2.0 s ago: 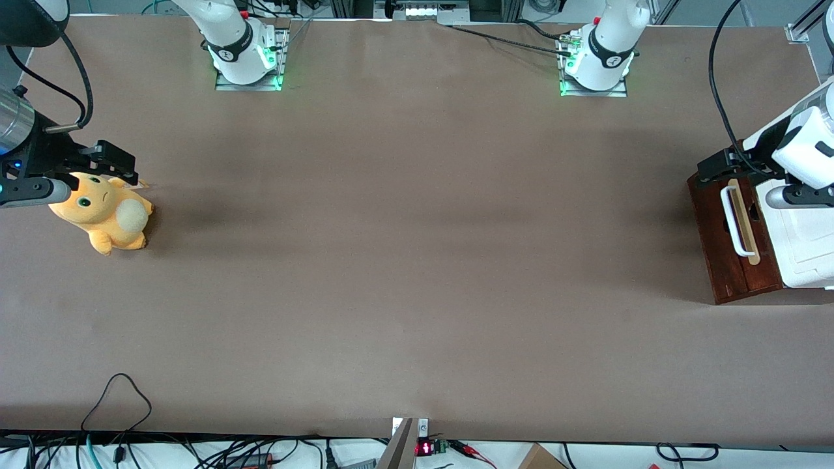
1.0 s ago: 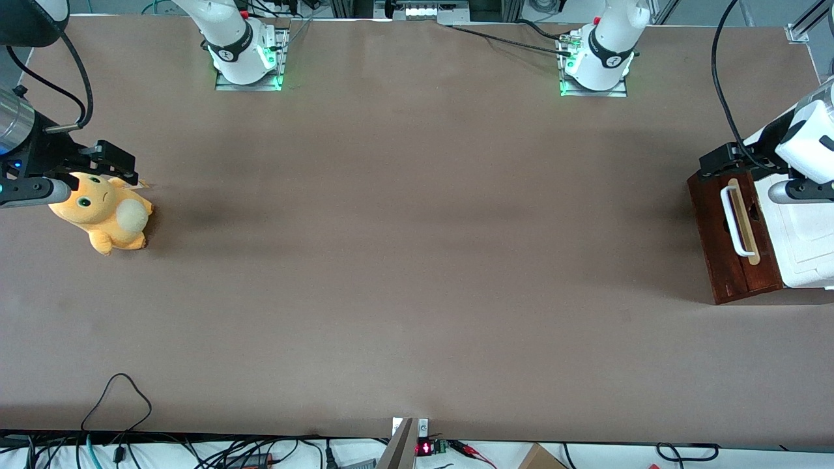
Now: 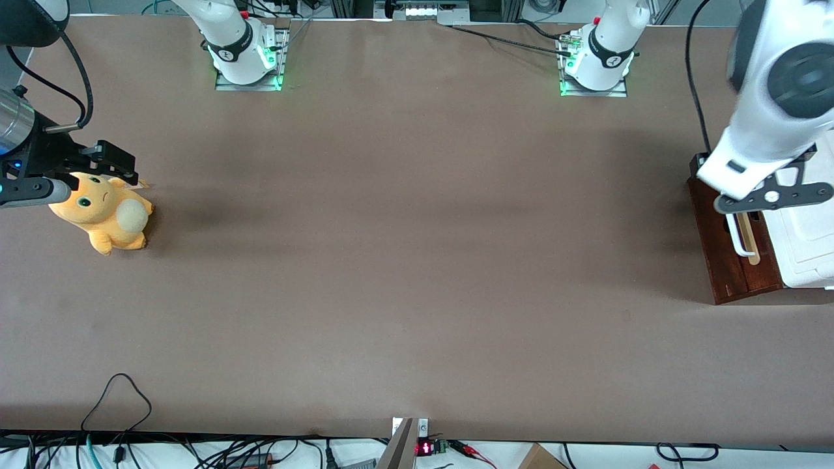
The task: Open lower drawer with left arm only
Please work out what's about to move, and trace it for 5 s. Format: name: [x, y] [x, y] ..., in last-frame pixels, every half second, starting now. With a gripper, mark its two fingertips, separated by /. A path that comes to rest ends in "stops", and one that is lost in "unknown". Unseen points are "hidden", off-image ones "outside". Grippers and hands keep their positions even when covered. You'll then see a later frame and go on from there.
gripper: [710, 175]/[771, 166] [710, 193]/[759, 177] [705, 204]/[740, 189] [703, 214]/[731, 203] [709, 219]/[734, 207] [717, 223]/[741, 212] [725, 225]/[746, 216] [733, 228]/[753, 218] [740, 227]/[751, 221] stops

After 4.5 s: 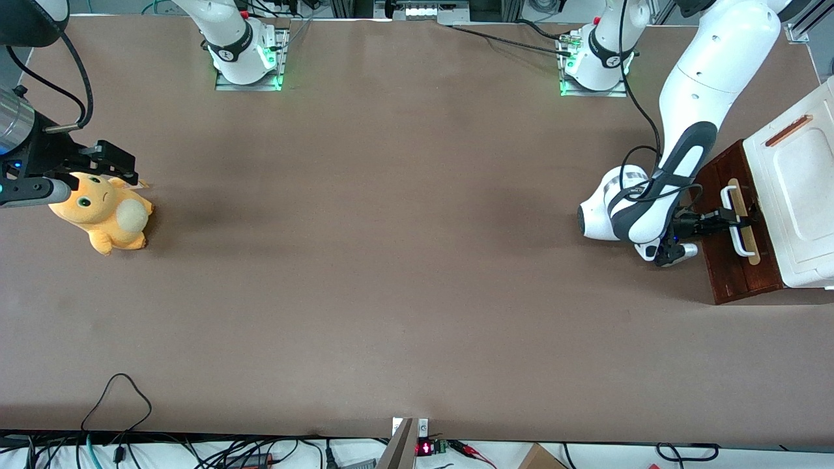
wooden drawer with white handle: [774, 219] [774, 219] [774, 219] [774, 219] [758, 220] [726, 220] stops
gripper: [741, 227]/[751, 222] [742, 226]/[750, 223] [745, 227]/[750, 225] [745, 227]/[750, 225] [729, 229]/[734, 227] [693, 231]/[697, 229] [685, 236]/[700, 227] [654, 237]/[689, 225] [631, 205]/[678, 194] [678, 176]/[728, 169] [683, 172]/[733, 171]

